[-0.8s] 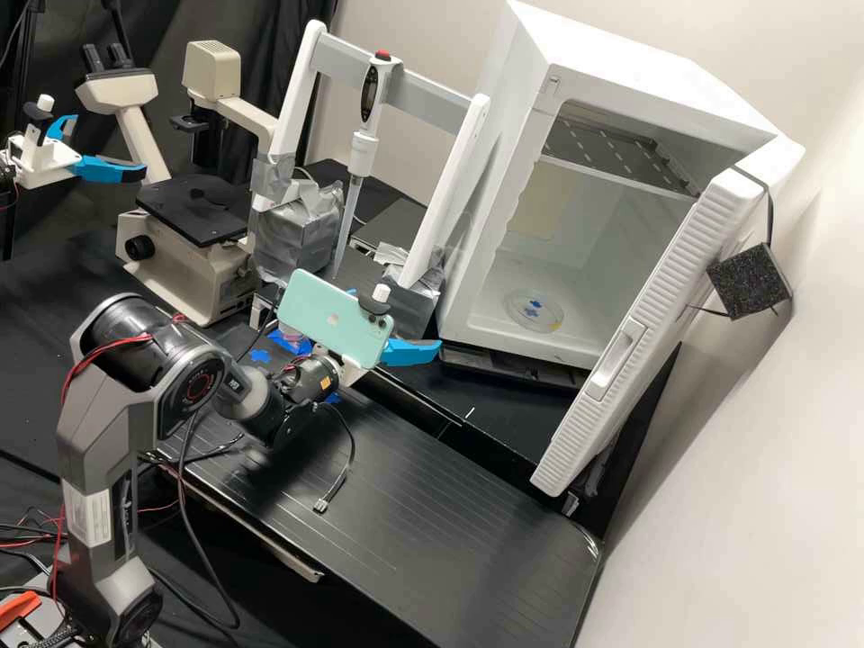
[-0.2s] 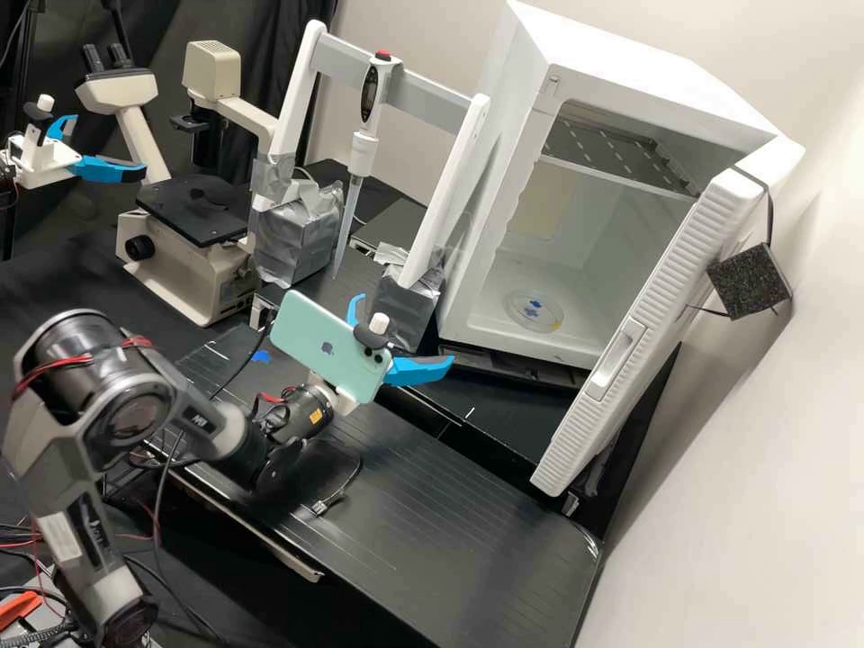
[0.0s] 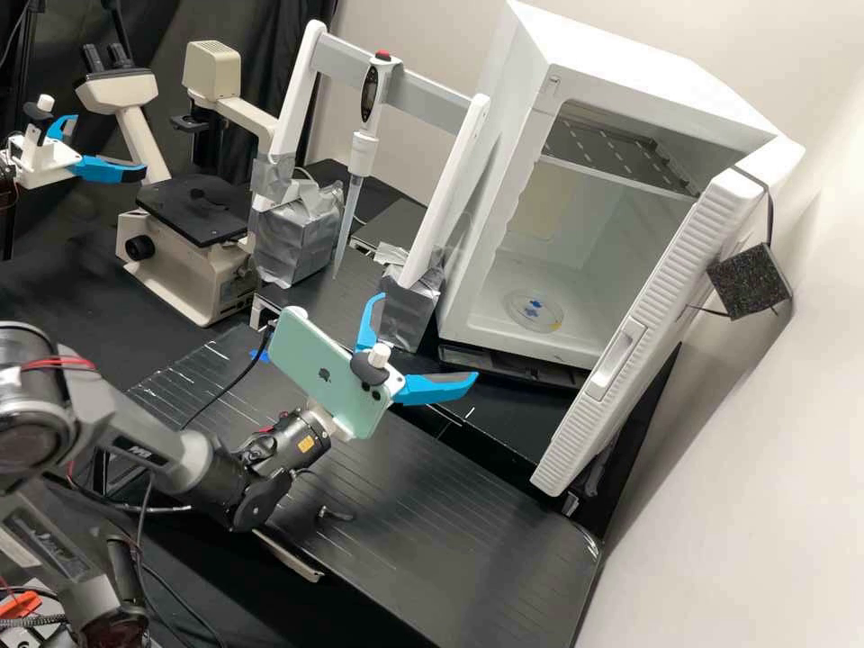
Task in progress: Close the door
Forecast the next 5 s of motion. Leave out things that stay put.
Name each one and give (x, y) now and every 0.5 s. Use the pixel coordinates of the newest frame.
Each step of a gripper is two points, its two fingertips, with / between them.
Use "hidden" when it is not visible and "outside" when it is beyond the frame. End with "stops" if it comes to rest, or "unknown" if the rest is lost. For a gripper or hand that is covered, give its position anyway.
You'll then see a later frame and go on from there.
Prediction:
white incubator door: (679, 300) (679, 300) (679, 300) (676, 298) (651, 282) (627, 261) (618, 253) (620, 255) (620, 256) (612, 247) (605, 238)
robot's right gripper: (471, 376)/(375, 297) (547, 468)/(466, 351) (605, 459)/(520, 356) (598, 438)/(509, 338) (548, 393)/(456, 305) (488, 319)/(379, 255) (477, 297)/(366, 239) (486, 339)/(378, 264) (515, 339)/(414, 268) (505, 305)/(400, 241) (488, 285)/(381, 228)

